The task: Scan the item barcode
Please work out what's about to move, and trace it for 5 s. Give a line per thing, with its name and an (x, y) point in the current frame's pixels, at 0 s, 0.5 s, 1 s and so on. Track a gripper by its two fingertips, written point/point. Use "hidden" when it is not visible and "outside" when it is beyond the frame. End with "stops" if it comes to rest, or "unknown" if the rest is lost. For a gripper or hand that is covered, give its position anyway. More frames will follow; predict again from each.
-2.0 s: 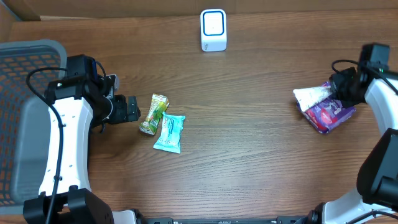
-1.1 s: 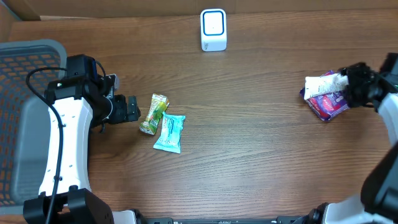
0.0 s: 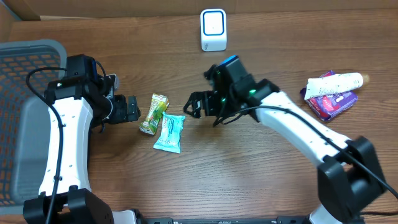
light blue wipes packet: (170, 133) (170, 133) (169, 133) (171, 131) (220, 124) (251, 126) (249, 134) (250, 136) (248, 135) (240, 131) (232, 126)
robot's right gripper: (185, 111)/(208, 109) (170, 130)/(186, 131) (171, 134)/(182, 135) (177, 137)/(177, 137) (227, 123)/(227, 123) (256, 126)/(256, 126) (221, 132)/(225, 130) (225, 132)/(241, 126) (236, 131)/(249, 125) (247, 139)/(256, 135) (254, 137)/(254, 137)

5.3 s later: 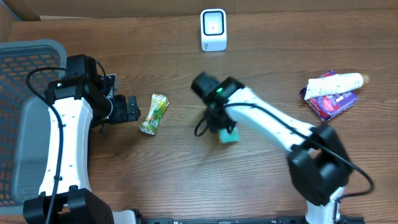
light blue wipes packet: (228, 124) (209, 107) (213, 119) (220, 120) (223, 121) (223, 121) (217, 124) (216, 124) (217, 124) (216, 124) (212, 124)
robot's right gripper: (224, 124)/(224, 124) (209, 108)/(210, 108) (214, 119)/(215, 120) (235, 120)/(245, 121) (237, 117)/(237, 117) (241, 126)/(241, 126) (217, 145)/(217, 145) (204, 119)/(208, 119) (236, 100)/(251, 102) (220, 119)/(233, 120) (217, 120)/(221, 121)

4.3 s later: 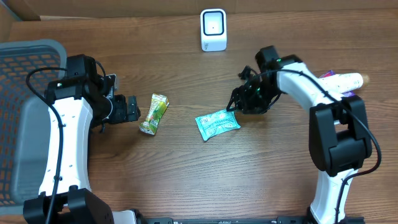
light blue wipes packet: (218, 124) (214, 124) (209, 124) (212, 105) (219, 73) (223, 42) (212, 16) (212, 13) (214, 15) (216, 17) (215, 19)
robot's right gripper: (226, 112)/(241, 113) (215, 120)/(224, 123) (217, 119)/(217, 119) (230, 87)/(230, 87) (249, 54)/(249, 54) (240, 37)/(240, 37) (223, 15)/(223, 15) (219, 6)/(219, 6) (221, 6)/(221, 6) (220, 12)/(220, 12) (214, 17)/(214, 17)

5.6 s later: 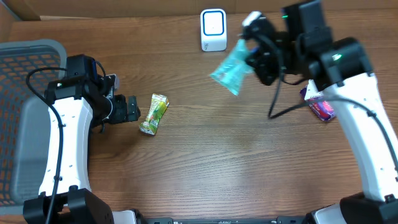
light blue wipes packet: (234, 67) (281, 77) (329, 87) (337, 95) stops
green snack packet: (154, 114) (154, 114) (154, 114) (154, 114) (154, 114) (154, 114) (154, 114) (162, 116) (185, 115) (208, 114) (214, 116)
robot's right gripper: (253, 60)/(253, 60) (345, 64)/(345, 64) (352, 88)/(352, 88) (341, 82)/(367, 95) (266, 37)/(286, 44) (179, 77)/(202, 79) (147, 103)/(170, 104) (156, 123)/(169, 122) (188, 117)/(200, 115) (210, 122)/(221, 118) (217, 123)/(225, 120)

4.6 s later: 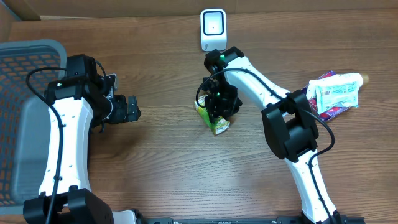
green snack packet: (211, 115) (215, 116) (215, 116) (215, 116) (215, 116) (213, 119) (212, 126) (212, 129) (213, 132) (212, 133) (213, 137)
robot's right gripper: (213, 123)/(224, 119) (216, 122)/(224, 119) (216, 102)/(224, 99) (222, 107)/(222, 107) (215, 102)/(215, 102) (214, 111)/(214, 111) (214, 120)/(214, 120) (218, 124)/(218, 124) (216, 137)/(216, 137) (212, 137)/(212, 137) (208, 140)/(218, 139)

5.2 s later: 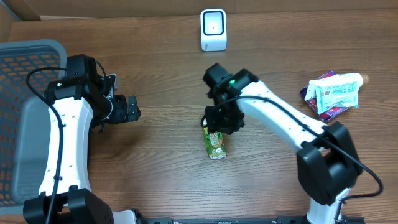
green snack packet: (214, 138) (214, 138) (212, 139) (210, 140) (210, 143) (215, 144) (215, 145) (237, 129) (247, 121) (232, 125) (229, 126)
robot's right gripper: (210, 133)/(222, 132) (218, 143)/(230, 144) (217, 150)/(221, 150) (214, 147)/(219, 148) (221, 146)/(222, 146) (216, 141)/(234, 138) (217, 158)/(222, 158) (244, 138)/(246, 138) (251, 132)/(251, 132) (226, 141)/(228, 140) (220, 150)/(229, 144)

